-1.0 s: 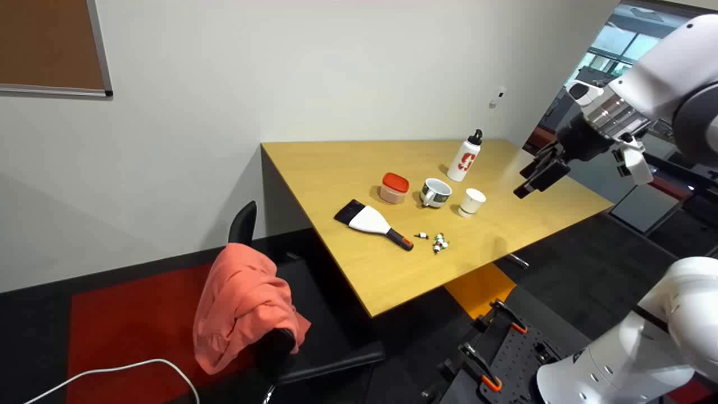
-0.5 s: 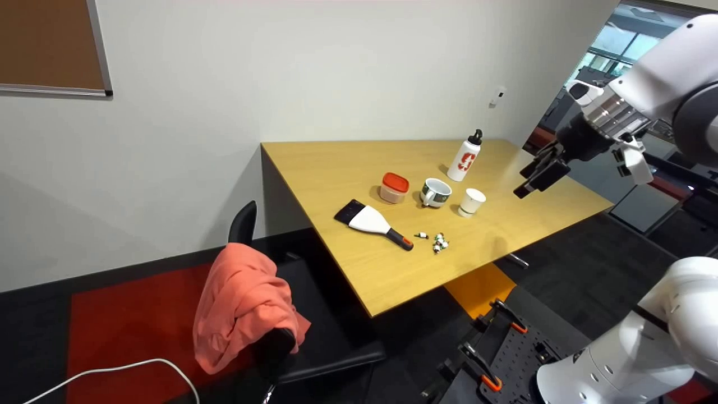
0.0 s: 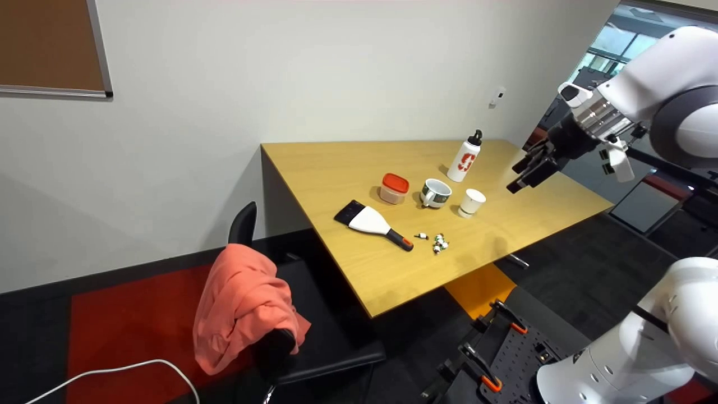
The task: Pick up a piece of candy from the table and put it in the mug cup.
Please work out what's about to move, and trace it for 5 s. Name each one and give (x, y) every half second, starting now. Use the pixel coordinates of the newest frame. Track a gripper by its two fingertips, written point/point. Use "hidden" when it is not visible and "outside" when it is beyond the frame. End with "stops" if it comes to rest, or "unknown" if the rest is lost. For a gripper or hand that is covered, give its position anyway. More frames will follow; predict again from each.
black robot gripper: (514, 169)/(509, 190) (498, 186)/(498, 206) (492, 193)/(493, 212) (483, 196)/(483, 215) (468, 201)/(468, 219) (454, 207)/(453, 224) (446, 210)/(446, 226) (440, 213)/(440, 229) (432, 219)/(431, 233) (425, 225)/(422, 238) (420, 229)/(418, 237)

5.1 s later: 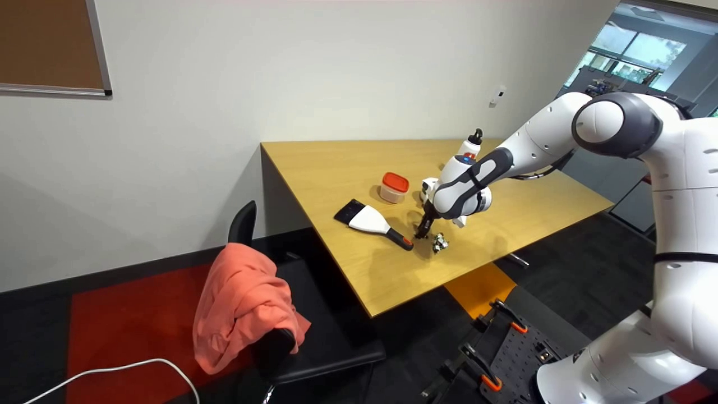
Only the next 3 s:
white wrapped candy: (422, 236) (424, 234) (427, 227) (438, 198) (444, 180) (441, 181) (438, 185)
black robot gripper: (420, 229)/(417, 237) (418, 231)/(418, 233) (421, 221)/(421, 223) (434, 191)/(434, 194) (440, 172)/(441, 175) (439, 173)/(439, 176) (438, 177)/(438, 181)

